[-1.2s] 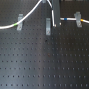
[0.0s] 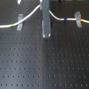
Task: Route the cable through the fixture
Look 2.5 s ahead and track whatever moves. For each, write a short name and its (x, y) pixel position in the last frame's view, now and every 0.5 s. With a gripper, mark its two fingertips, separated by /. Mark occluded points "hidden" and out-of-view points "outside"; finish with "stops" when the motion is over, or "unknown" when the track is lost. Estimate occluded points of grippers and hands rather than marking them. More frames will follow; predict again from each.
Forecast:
white cable with colored bands: (44, 6) (44, 9) (45, 13) (45, 15) (45, 16) (44, 18)
robot gripper: (43, 9)/(43, 6) (41, 12)/(42, 10) (41, 15)/(41, 13) (40, 18)/(41, 15) (40, 19)/(40, 17) (39, 21)/(39, 18)

